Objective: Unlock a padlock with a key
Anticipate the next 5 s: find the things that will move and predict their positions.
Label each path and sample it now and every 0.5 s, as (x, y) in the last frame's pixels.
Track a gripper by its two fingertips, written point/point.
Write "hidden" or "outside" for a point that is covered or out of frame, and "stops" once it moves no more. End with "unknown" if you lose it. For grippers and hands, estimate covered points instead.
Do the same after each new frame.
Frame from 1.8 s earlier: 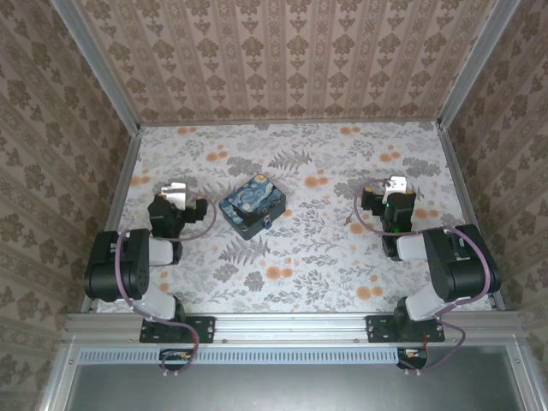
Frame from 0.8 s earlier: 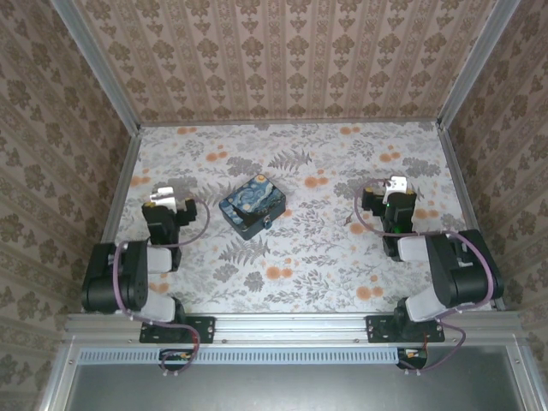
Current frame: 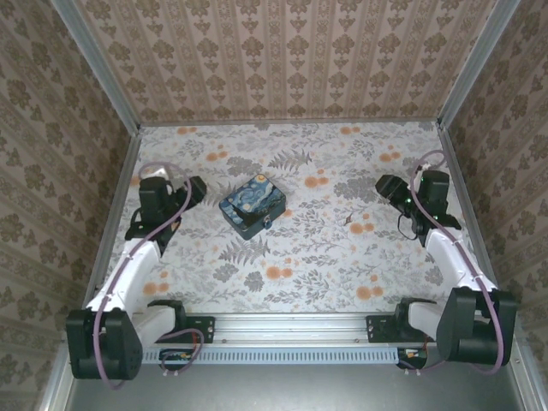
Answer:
small metal key on a ring: (348, 219) (348, 219) (348, 220) (342, 214) (333, 205) (325, 196) (311, 197) (308, 196) (307, 193) stops
robot's left gripper: (179, 192)/(197, 179) (234, 213)/(253, 205) (250, 217)/(270, 210) (252, 217)/(271, 209) (254, 215)/(273, 207) (260, 204)/(279, 198) (278, 183)/(292, 185) (300, 188)/(307, 195) (304, 188)/(310, 196) (314, 195)/(318, 206) (306, 188)/(312, 198)
robot's right gripper: (380, 179)/(392, 188) (356, 208)/(365, 211) (347, 215)/(355, 216) (347, 217)/(352, 217) (347, 217)/(347, 217) (334, 190)/(335, 190) (310, 193)/(311, 193) (307, 192)/(307, 192) (307, 191)/(307, 191) (307, 187)/(307, 187) (310, 185)/(310, 185)

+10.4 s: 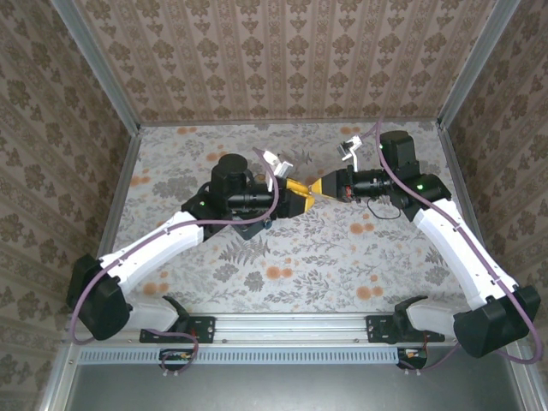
robot's left gripper: (310, 191)/(315, 199) (314, 196)/(315, 197) (313, 197)/(313, 197) (309, 201)/(310, 201) (311, 199)/(311, 200) (311, 202)/(311, 202) (305, 198)/(308, 204) (292, 190)/(297, 197) (304, 188)/(307, 194) (311, 192)/(311, 192) (311, 192)/(311, 192)

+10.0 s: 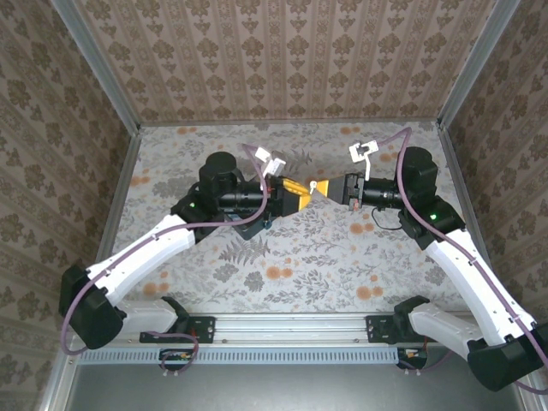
small metal key on a ring: (313, 187) (314, 188) (315, 189) (314, 194) (311, 216) (310, 218) (308, 219) (313, 216) (311, 191) (312, 182) (313, 178)
robot's left gripper: (309, 192)/(311, 197) (313, 190)/(315, 195) (316, 194)/(316, 194) (313, 200)/(313, 200) (306, 223)/(306, 224) (307, 226)/(307, 226) (306, 228)/(306, 229) (282, 207)/(288, 213) (275, 184)/(287, 188) (298, 165)/(304, 167) (310, 170)/(314, 172)
robot's right gripper: (317, 184)/(317, 184) (317, 184)/(317, 184) (318, 185)/(319, 184) (324, 193)/(330, 191) (318, 204)/(322, 200) (308, 220)/(311, 215) (310, 220)/(310, 219) (314, 214)/(314, 213) (316, 188)/(316, 188) (314, 178)/(314, 178) (316, 175)/(316, 174)

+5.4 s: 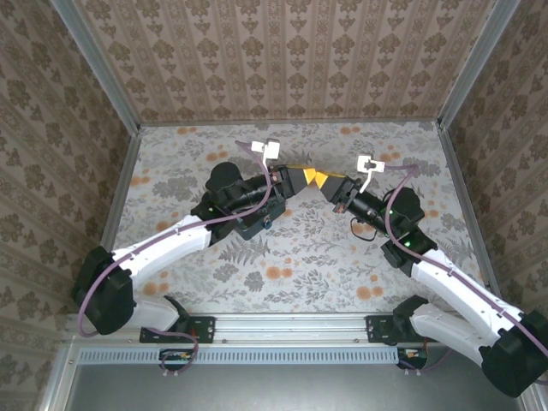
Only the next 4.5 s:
small metal key on a ring: (314, 174) (319, 175) (311, 182) (313, 190) stops
robot's left gripper: (315, 170)/(316, 170) (317, 169)/(317, 169) (308, 173)/(309, 174) (310, 178)/(310, 179) (311, 180)/(311, 180) stops
robot's right gripper: (317, 173)/(317, 173) (319, 177)/(325, 174) (332, 179)/(337, 175) (315, 188)/(317, 181) (312, 188)/(313, 184) (311, 189)/(312, 188) (314, 194)/(316, 188) (314, 191)/(315, 186) (312, 192)/(314, 188) (313, 192)/(313, 191)

